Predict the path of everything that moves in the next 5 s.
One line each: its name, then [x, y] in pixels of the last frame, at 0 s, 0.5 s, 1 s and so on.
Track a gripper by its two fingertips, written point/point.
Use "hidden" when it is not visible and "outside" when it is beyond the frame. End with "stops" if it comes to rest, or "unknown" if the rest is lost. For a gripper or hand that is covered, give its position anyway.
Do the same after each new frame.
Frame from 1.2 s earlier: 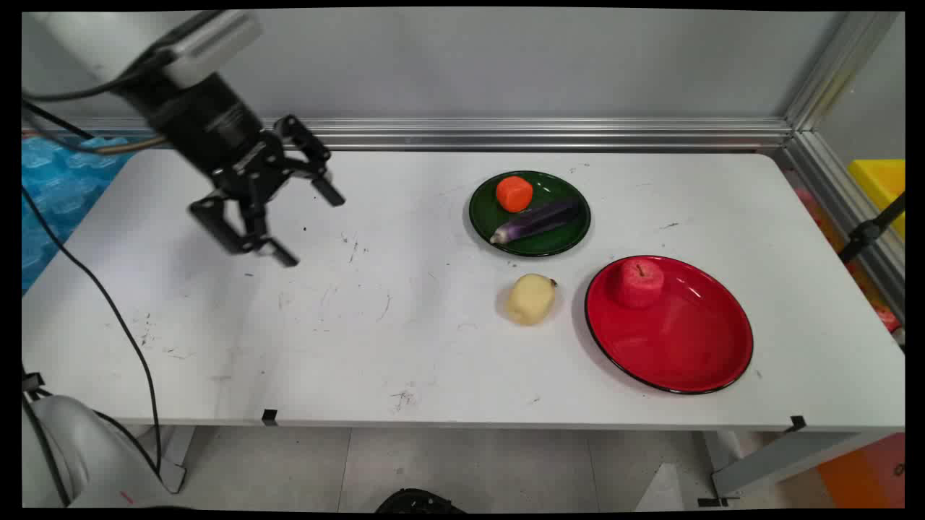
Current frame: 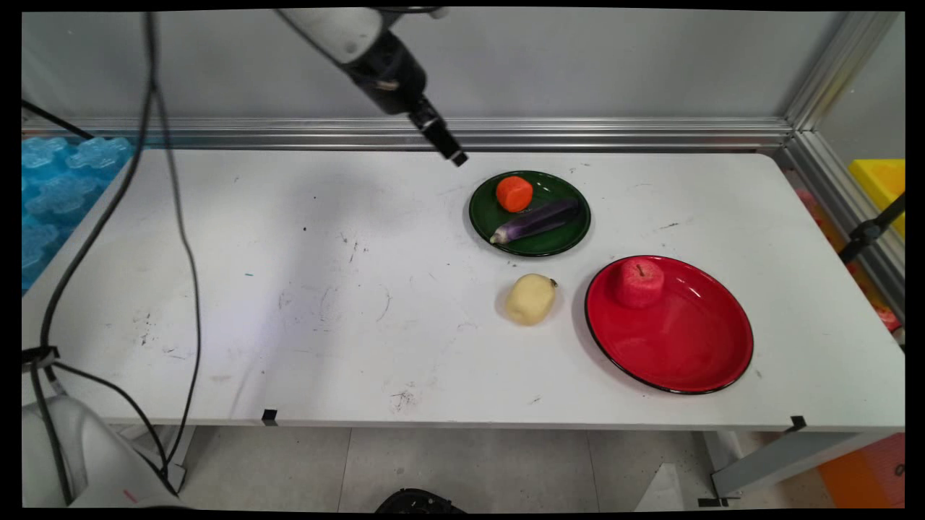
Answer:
orange fruit: [515, 194] [515, 194] [515, 194] [515, 194] [515, 194] [507, 185] [494, 170] [481, 156] [474, 185] [468, 225] [462, 264]
black robot gripper: [461, 163]/[462, 157] [499, 168]/[503, 158] [525, 178]/[526, 163] [531, 193]/[523, 173] [526, 196]/[521, 176] [517, 190]/[512, 169] [504, 178]/[499, 154] [491, 166]/[485, 139] [483, 196]/[480, 168] [476, 238]/[476, 207] [470, 279]/[473, 247]

